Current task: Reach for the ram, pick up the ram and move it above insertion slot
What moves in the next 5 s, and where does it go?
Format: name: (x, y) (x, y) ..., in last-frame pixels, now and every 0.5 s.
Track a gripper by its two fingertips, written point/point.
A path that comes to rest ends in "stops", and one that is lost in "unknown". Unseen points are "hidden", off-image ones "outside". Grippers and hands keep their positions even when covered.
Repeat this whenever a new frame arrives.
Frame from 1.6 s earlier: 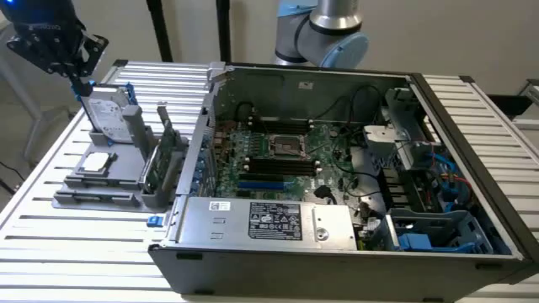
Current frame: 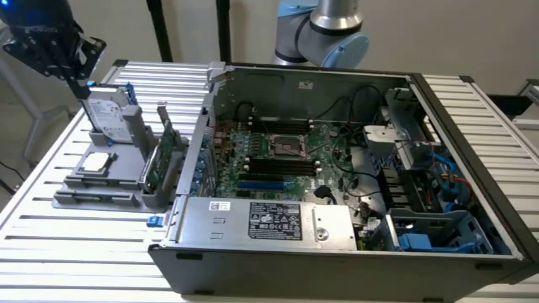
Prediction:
gripper: (87, 96)/(86, 96) (81, 105)/(80, 105) (74, 112)/(73, 112) (68, 117)/(68, 117) (62, 123)/(61, 123) (53, 128)/(53, 128) stops

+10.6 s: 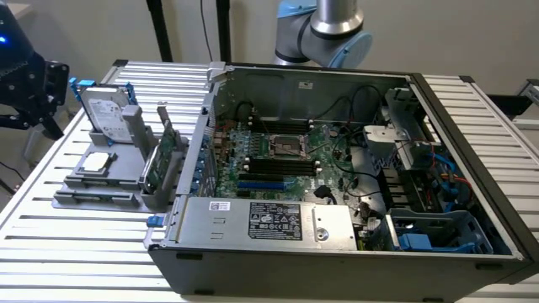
gripper: (57, 138)/(56, 138) (58, 138)/(58, 139) (58, 139)/(58, 140) (60, 140)/(59, 140) (61, 141)/(61, 141) (64, 140)/(63, 141) (66, 139)/(63, 144) (72, 137)/(62, 153) (76, 138)/(62, 160) (78, 142)/(65, 164) (80, 146)/(67, 168)

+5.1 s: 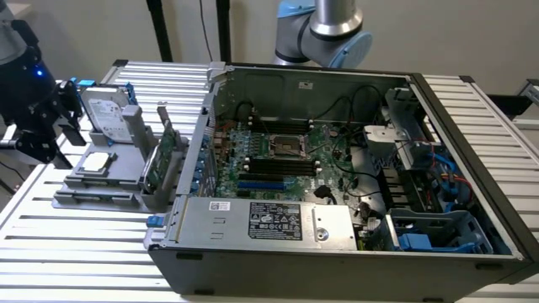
gripper: (80, 147)/(67, 169) (82, 151)/(69, 172) (83, 154)/(70, 176) (85, 158)/(72, 180) (87, 161)/(75, 183) (89, 165)/(77, 186) (91, 168)/(80, 190) (93, 172)/(82, 193) (95, 175)/(84, 196) (97, 178)/(86, 199) (100, 181)/(90, 202)

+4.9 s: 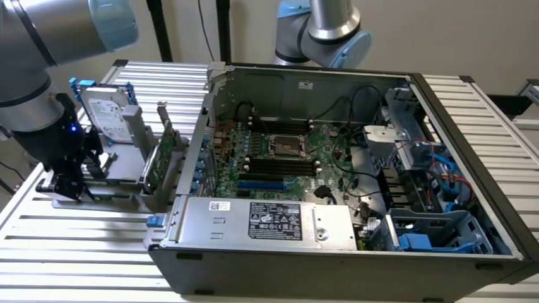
gripper: (99, 180)/(89, 201) (102, 183)/(93, 204) (105, 186)/(95, 207) (106, 189)/(97, 210) (105, 193)/(98, 209) (103, 197)/(99, 204) (100, 197)/(98, 202) stops

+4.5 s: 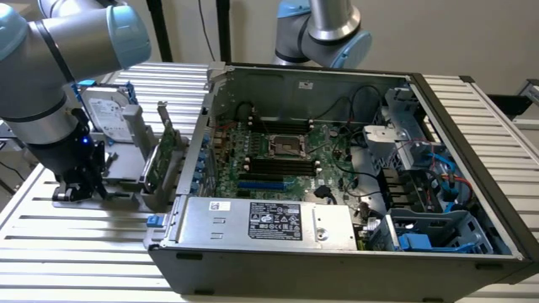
green RAM stick: (95, 198) (94, 195) (91, 190) (86, 183) (84, 175) (83, 166) (81, 157) (87, 148) (95, 138) (104, 131) (115, 126)
gripper: (101, 198)/(100, 200) (101, 198)/(100, 199) (98, 194)/(97, 196) (94, 187)/(93, 188) (88, 179)/(87, 181) (87, 170)/(86, 172) (88, 161)/(87, 163) (92, 151)/(91, 153) (102, 142)/(101, 144) (113, 134)/(112, 136) (124, 129)/(123, 130)

